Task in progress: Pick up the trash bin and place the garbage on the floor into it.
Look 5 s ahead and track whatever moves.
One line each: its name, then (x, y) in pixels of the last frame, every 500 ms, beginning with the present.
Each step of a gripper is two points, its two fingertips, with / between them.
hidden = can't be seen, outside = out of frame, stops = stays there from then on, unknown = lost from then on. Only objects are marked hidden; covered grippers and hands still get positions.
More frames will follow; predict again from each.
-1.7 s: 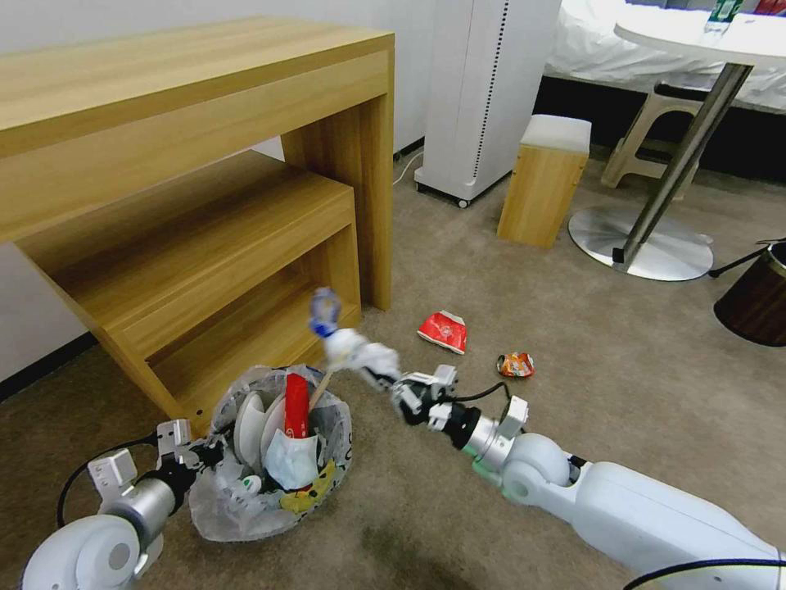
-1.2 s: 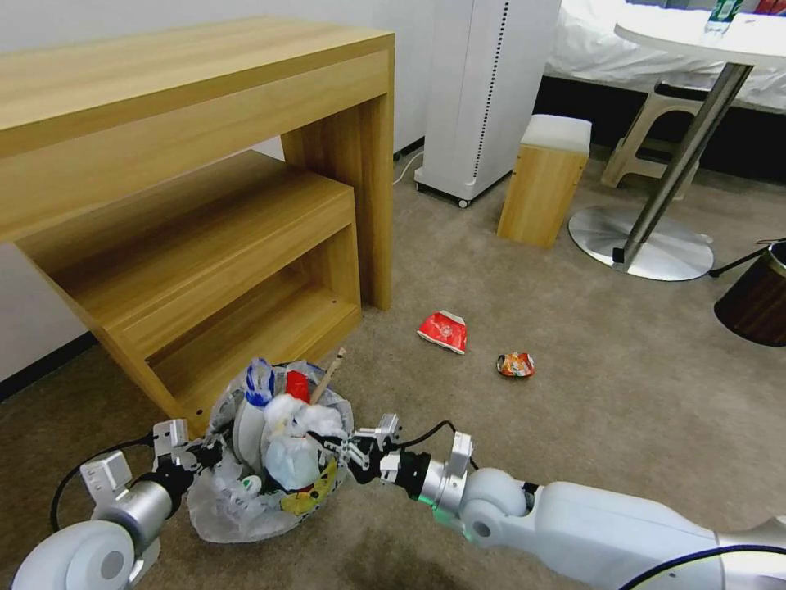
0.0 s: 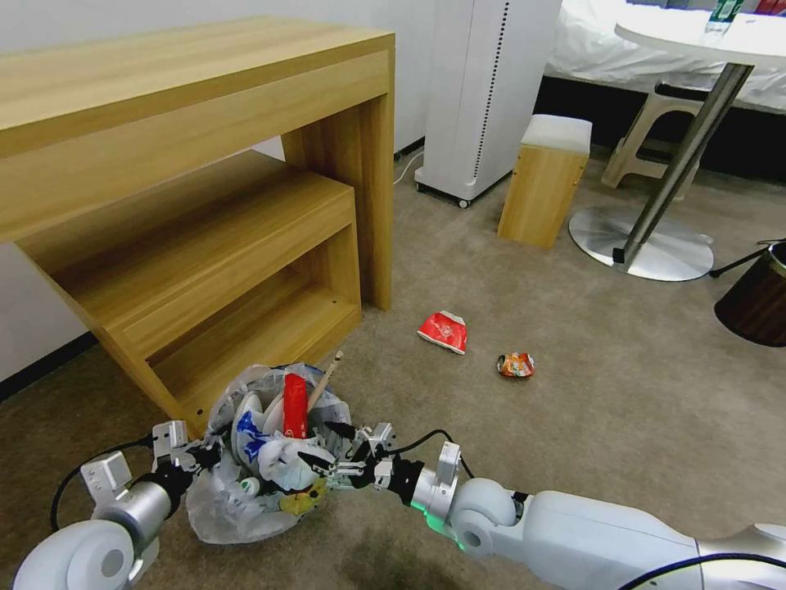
white and blue plastic wrapper: (280, 452) (279, 457) (279, 463) (280, 471) (282, 479) (283, 483) (284, 483) (282, 480) stops
crushed orange can: (516, 365) (516, 365) (514, 365) (507, 362) (499, 360) (496, 359) (484, 356) (479, 365) (483, 384) (486, 400) (489, 409)
flattened red paper cup: (443, 332) (443, 332) (442, 332) (434, 331) (427, 330) (424, 329) (412, 329) (405, 338) (406, 355) (407, 369) (407, 377)
robot's right gripper: (328, 426)/(302, 456) (344, 377)/(310, 406) (445, 317)/(405, 325) (577, 341)/(528, 341) (599, 343)/(548, 341) (613, 347)/(560, 347) (613, 349)/(560, 349) (614, 348)/(560, 347) (607, 348)/(555, 349) (605, 347)/(553, 348) (593, 343)/(543, 346)

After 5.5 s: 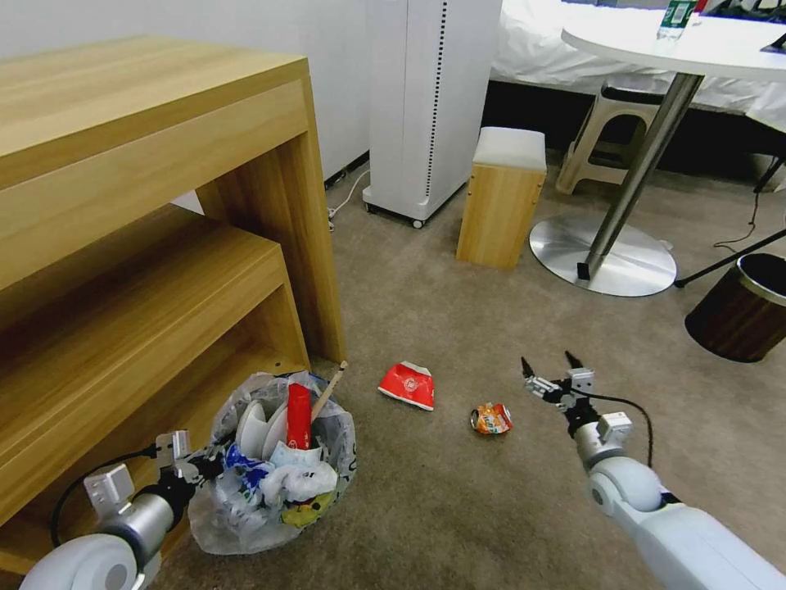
crushed orange can: (491, 419) (491, 419) (491, 419) (482, 398) (472, 377) (451, 365) (387, 392) (323, 418) (286, 436) (288, 442) (290, 445)
robot's right gripper: (567, 354)/(523, 359) (542, 405)/(503, 406) (542, 418)/(504, 420) (522, 418)/(492, 422) (508, 417)/(499, 418) (470, 355)/(468, 356) (344, 365)/(341, 367) (326, 414)/(323, 417) (317, 428)/(300, 445) (352, 365)/(314, 390) (466, 349)/(430, 363)

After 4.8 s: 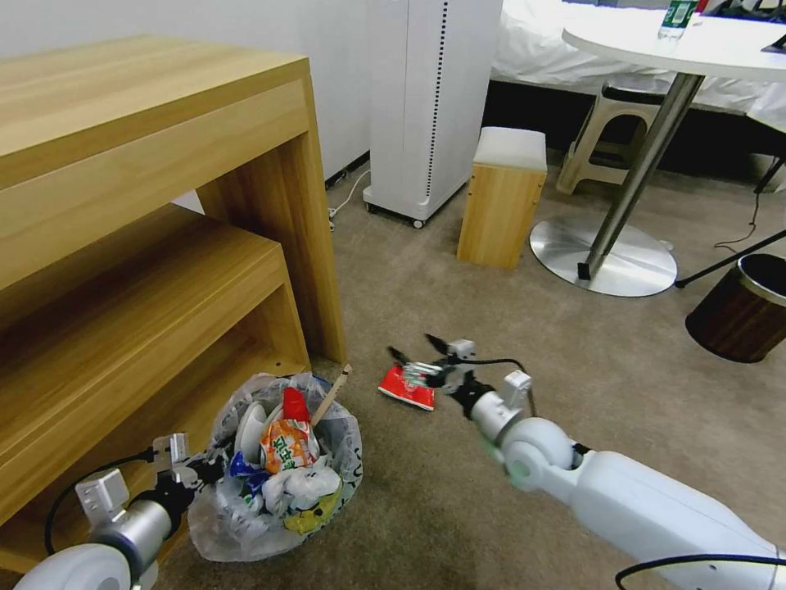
trash bin with plastic liner: (275, 467) (279, 465) (280, 462) (281, 459) (283, 457) (285, 456) (287, 455) (288, 455) (282, 457) (276, 459) (276, 459)
white and blue plastic wrapper: (282, 484) (286, 481) (288, 478) (289, 475) (290, 473) (292, 472) (293, 471) (294, 471) (290, 473) stops
flattened red paper cup: (408, 386) (408, 386) (408, 386) (408, 386) (408, 386) (407, 387) (407, 387) (403, 392) (403, 387) (388, 375) (311, 370)
robot's left gripper: (236, 438)/(236, 438) (241, 435)/(241, 435) (241, 435)/(241, 435) (244, 431)/(244, 431) (246, 429)/(247, 428) (248, 429)/(248, 429) (248, 427)/(249, 427) (249, 427)/(250, 427) (244, 428)/(245, 428) (237, 434)/(238, 434) (237, 431)/(237, 431)
robot's right gripper: (428, 337)/(391, 349) (487, 356)/(454, 374) (479, 349)/(452, 374) (444, 340)/(421, 368) (437, 351)/(419, 375) (429, 362)/(416, 381) (428, 367)/(413, 389) (420, 381)/(416, 387) (401, 405)/(401, 405) (419, 360)/(419, 361) (339, 363)/(339, 363)

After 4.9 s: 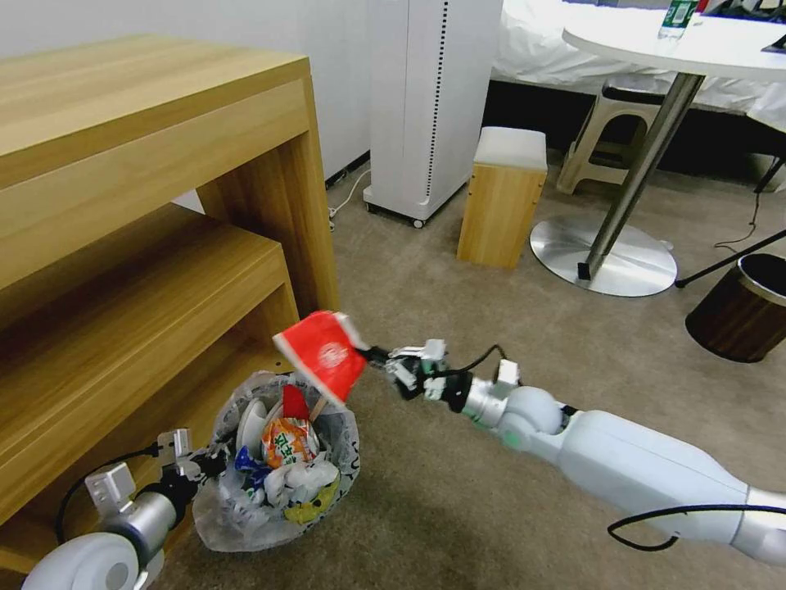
trash bin with plastic liner: (276, 461) (275, 454) (276, 455) (276, 458) (274, 469) (275, 486) (276, 489) (267, 484) stops
white and blue plastic wrapper: (285, 477) (282, 469) (281, 471) (280, 475) (279, 485) (279, 499) (274, 498) (267, 488) stops
crushed orange can: (290, 444) (287, 437) (290, 441) (288, 445) (288, 456) (287, 470) (282, 470) (274, 460) stops
flattened red paper cup: (323, 355) (280, 416) (299, 430) (296, 435) (297, 448) (296, 459) (287, 454) (276, 442) stops
robot's left gripper: (237, 433)/(238, 433) (234, 425)/(235, 425) (237, 427)/(238, 426) (236, 429)/(236, 428) (234, 439)/(235, 439) (240, 456)/(240, 456) (234, 465)/(234, 465) (215, 460)/(225, 457) (196, 463)/(234, 452) (173, 458)/(224, 446) (174, 447)/(228, 436)
robot's right gripper: (354, 352)/(354, 353) (313, 411)/(313, 411) (334, 425)/(334, 425) (332, 412)/(324, 424) (346, 356)/(322, 391) (436, 283)/(400, 306) (476, 291)/(439, 308) (478, 296)/(441, 312) (480, 300)/(443, 317) (479, 307)/(442, 322) (494, 307)/(456, 321)

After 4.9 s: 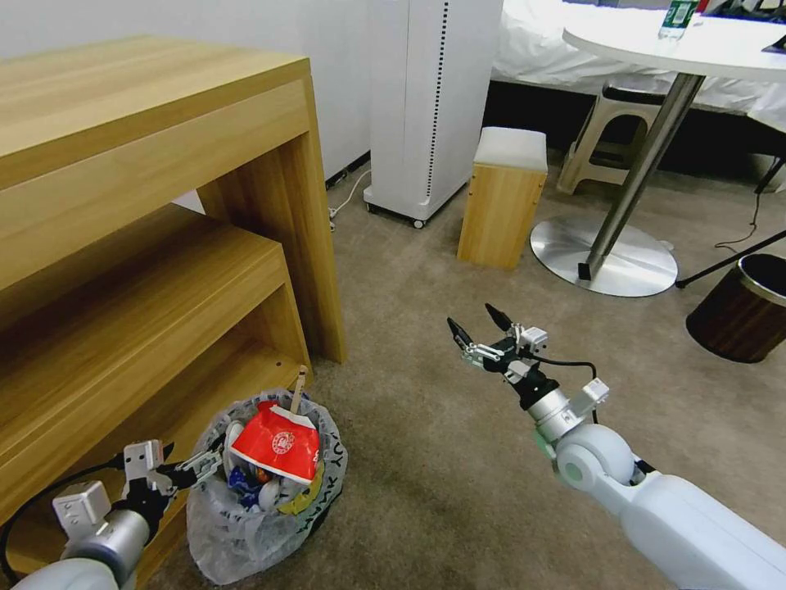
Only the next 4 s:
robot's left gripper: (174, 448)/(227, 437) (176, 433)/(235, 428) (174, 428)/(235, 423) stops
robot's right gripper: (491, 307)/(453, 321) (583, 319)/(534, 324) (669, 331)/(607, 326) (667, 372)/(611, 364) (597, 362)/(549, 364) (607, 352)/(553, 352) (612, 362)/(558, 358) stops

